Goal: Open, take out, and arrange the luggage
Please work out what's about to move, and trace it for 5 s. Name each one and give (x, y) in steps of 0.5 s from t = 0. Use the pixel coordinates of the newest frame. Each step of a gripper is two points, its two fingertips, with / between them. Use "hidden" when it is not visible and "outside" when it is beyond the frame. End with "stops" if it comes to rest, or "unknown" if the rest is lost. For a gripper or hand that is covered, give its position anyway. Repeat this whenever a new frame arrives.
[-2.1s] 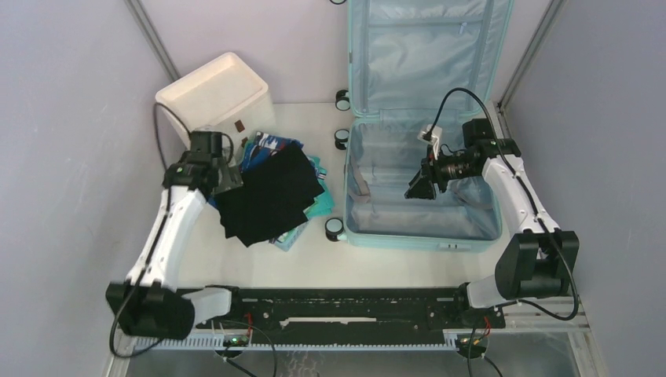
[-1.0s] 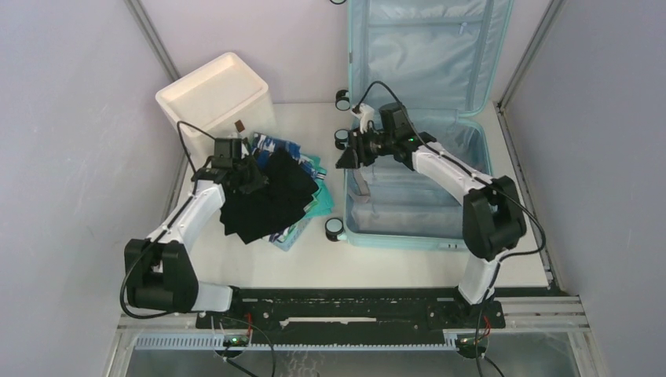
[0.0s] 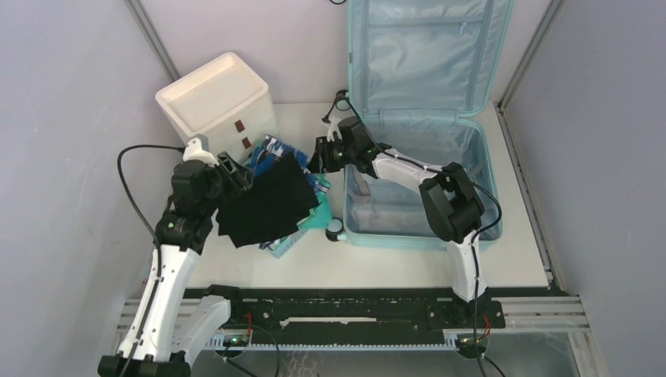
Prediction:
black garment: (266, 204) (248, 224) stops
blue patterned garment: (279, 177) (278, 205) stops
turquoise garment: (296, 210) (288, 233) stops
robot's left gripper: (238, 177)/(251, 171) (227, 175)/(245, 168) (226, 157)/(245, 149) (221, 149)/(239, 139) (237, 130)/(251, 122) (236, 138)/(247, 132) (235, 125)/(241, 121) (232, 130)/(243, 123) (240, 129)/(240, 129) (253, 125)/(253, 125) (294, 138)/(294, 138)
robot's right gripper: (306, 172)/(312, 171) (308, 218)/(314, 215) (338, 184)/(345, 175) (371, 173)/(380, 149) (368, 166)/(376, 149) (374, 157)/(382, 144) (374, 155)/(382, 142) (375, 153)/(383, 140) (377, 149)/(385, 136) (384, 148)/(393, 136) (398, 156)/(406, 142)

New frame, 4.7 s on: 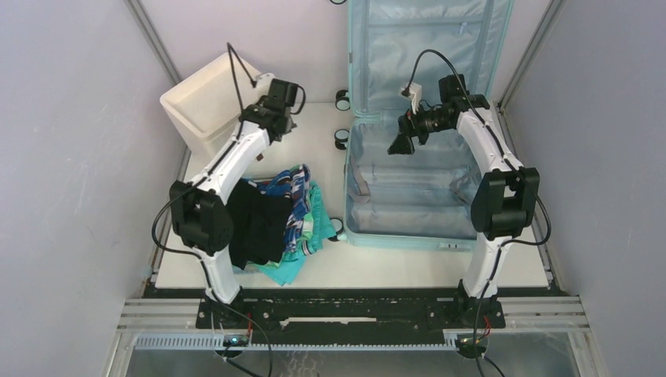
robot's left gripper: (278, 127)/(278, 127) (270, 137)/(284, 132) (241, 134)/(256, 127) (244, 128)/(250, 125) (244, 128)/(244, 128) (247, 128)/(247, 128) (265, 131)/(265, 131) (289, 141)/(305, 135) (290, 121)/(307, 117) stops

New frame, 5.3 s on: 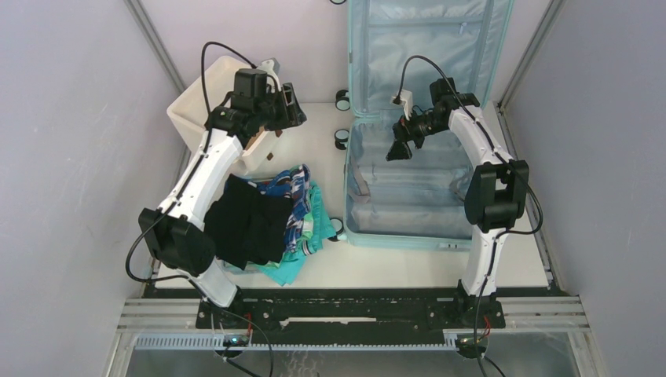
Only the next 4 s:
robot's left gripper: (289, 121)/(305, 118) (289, 122)/(305, 120) (289, 125)/(305, 122) (290, 130)/(299, 129) (272, 134)/(276, 135) (255, 119)/(266, 120) (259, 113)/(274, 111) (237, 95)/(264, 92) (224, 96)/(254, 93)
robot's right gripper: (387, 158)/(394, 144) (386, 159)/(394, 144) (386, 159)/(393, 145) (386, 160)/(393, 146) (386, 161)/(393, 147) (387, 163)/(395, 148) (401, 155)/(410, 138) (421, 139)/(436, 118) (454, 94)/(481, 82)

